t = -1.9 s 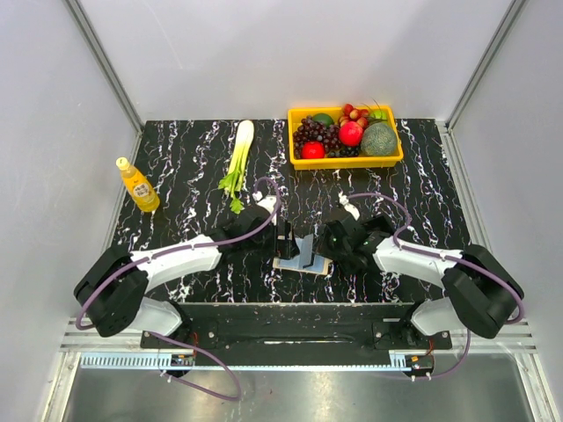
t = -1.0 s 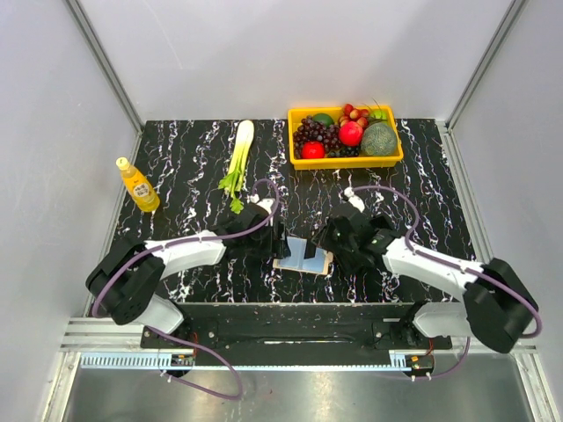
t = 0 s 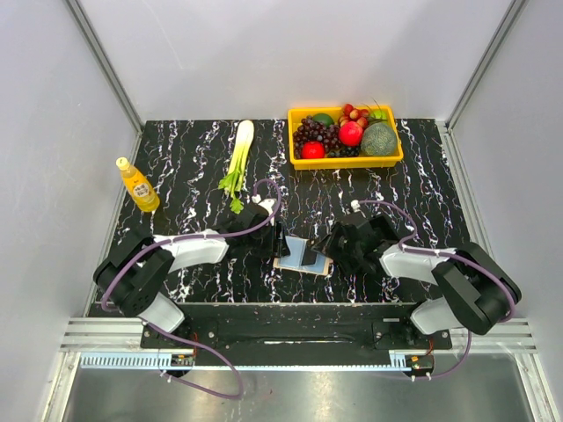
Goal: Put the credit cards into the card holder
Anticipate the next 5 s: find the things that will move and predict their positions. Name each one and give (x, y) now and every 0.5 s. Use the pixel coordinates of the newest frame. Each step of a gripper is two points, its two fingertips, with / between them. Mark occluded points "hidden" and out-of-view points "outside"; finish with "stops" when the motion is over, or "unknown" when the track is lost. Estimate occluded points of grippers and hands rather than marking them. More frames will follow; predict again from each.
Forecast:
black credit card: (310, 252) (305, 254) (306, 254) (308, 252) (310, 255) (311, 258) (307, 257) (307, 258) (304, 258) (300, 257) (297, 257)
right gripper: (312, 248)/(315, 251) (308, 248)/(311, 251) (308, 249)/(311, 252) (310, 248)/(312, 250) (311, 250)/(314, 253) (312, 253)/(314, 255) (309, 253)/(312, 256) (311, 255)/(314, 258) (309, 256)/(312, 258) (305, 255)/(308, 258) (302, 252)/(306, 256)

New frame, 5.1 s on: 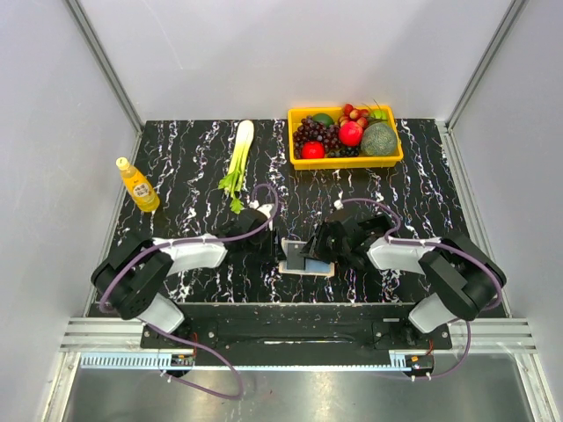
beige card holder with blue sleeves: (307, 258) (305, 256) (305, 255) (304, 255) (304, 255) (304, 255) (304, 255) (307, 256) (308, 257) (301, 259) (291, 260)
black credit card: (296, 257) (295, 255) (294, 254) (293, 254) (293, 254) (293, 254) (293, 254) (295, 255) (298, 257) (291, 258) (280, 258)
left gripper: (287, 258)/(279, 262) (279, 261)/(271, 268) (273, 258)/(266, 270) (269, 258)/(264, 271) (269, 259)/(265, 273) (270, 259)/(266, 273) (276, 260)/(269, 270) (289, 262)/(277, 267) (292, 262)/(279, 266) (296, 256)/(281, 261) (283, 262)/(268, 268)
right gripper: (301, 251)/(305, 256) (307, 254)/(315, 258) (317, 261)/(326, 264) (324, 262)/(333, 265) (323, 255)/(331, 260) (319, 251)/(328, 255) (325, 252)/(333, 256) (324, 254)/(333, 257) (322, 256)/(331, 260) (319, 256)/(327, 260) (308, 261)/(316, 266)

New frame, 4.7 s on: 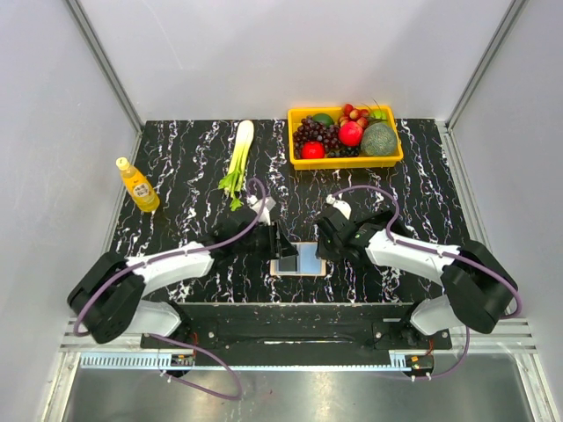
beige card holder with blue sleeves: (298, 259) (284, 261) (285, 271) (287, 273) (286, 273) (284, 271) (282, 271) (273, 267) (269, 267) stops
black credit card: (288, 258) (274, 257) (278, 263) (280, 264) (278, 264) (277, 267) (277, 269) (270, 267) hidden hidden hidden
left gripper: (298, 253)/(281, 258) (270, 270)/(255, 277) (261, 278)/(246, 287) (270, 262)/(254, 268) (285, 256)/(268, 261) (283, 259)/(265, 265) (282, 261)/(263, 267) (273, 259)/(256, 268) (259, 260)/(244, 272) (258, 262)/(244, 273) (261, 266)/(248, 274)
right gripper: (317, 256)/(325, 260) (301, 266)/(309, 270) (305, 283)/(313, 289) (311, 283)/(321, 287) (299, 273)/(312, 282) (297, 266)/(311, 276) (290, 259)/(305, 268) (279, 252)/(292, 258) (262, 256)/(274, 261) (261, 261)/(273, 265) (267, 264)/(278, 267)

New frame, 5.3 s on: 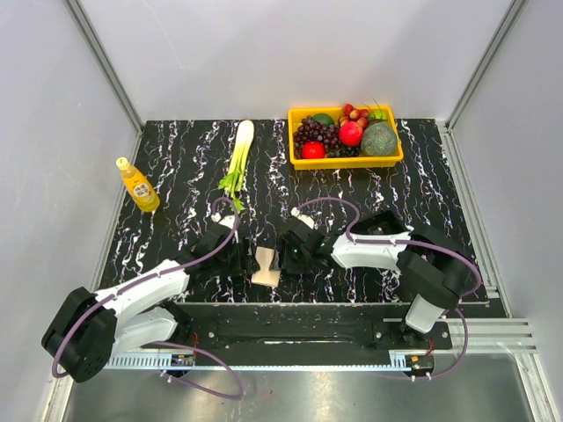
beige card holder with blue sleeves: (267, 266) (264, 265) (263, 263) (298, 238) (307, 247) (298, 261) (287, 262) stops
left gripper: (259, 268)/(247, 275) (261, 267)/(249, 274) (262, 265)/(251, 272) (258, 249)/(247, 259) (249, 252)/(238, 263) (239, 259)/(227, 269) (240, 260)/(229, 270) (264, 257)/(253, 265) (283, 256)/(272, 260) (285, 254)/(275, 257) (285, 252)/(276, 255)
right gripper: (271, 267)/(281, 271) (271, 267)/(281, 271) (273, 265)/(282, 269) (297, 241)/(306, 246) (282, 250)/(295, 257) (259, 262)/(275, 271) (275, 256)/(287, 263) (296, 253)/(305, 257) (298, 253)/(307, 257) (294, 252)/(303, 255) (290, 250)/(300, 253)

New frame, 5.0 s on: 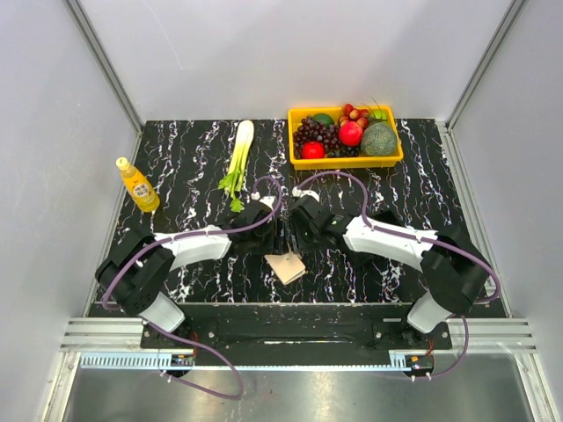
left gripper: (285, 252)/(276, 255) (284, 252)/(275, 255) (282, 254)/(273, 257) (277, 259)/(268, 262) (274, 260)/(265, 264) (278, 255)/(269, 258) stops
right gripper: (290, 250)/(300, 253) (288, 258)/(297, 257) (289, 256)/(297, 257) (290, 255)/(297, 257) (290, 258)/(297, 258) (289, 261)/(297, 261) stops

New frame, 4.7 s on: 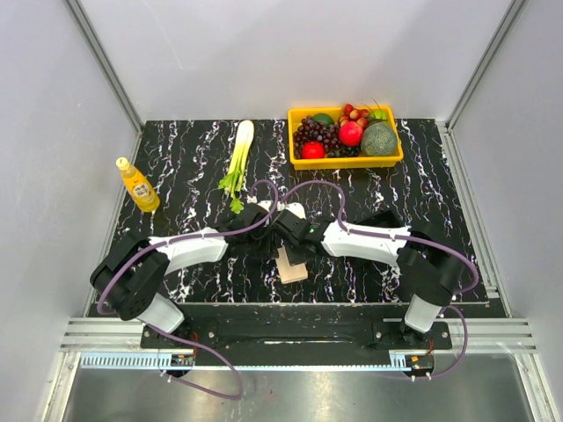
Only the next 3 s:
left gripper: (279, 256)/(270, 258) (279, 256)/(270, 258) (278, 256)/(269, 258) (276, 254)/(268, 257) (279, 261)/(268, 265) (289, 260)/(276, 263) (279, 240)/(266, 250)
right gripper: (289, 264)/(298, 263) (288, 265)/(296, 263) (285, 265)/(295, 263) (286, 262)/(296, 261) (299, 262)/(309, 263) (296, 267)/(306, 268) (305, 252)/(319, 255)

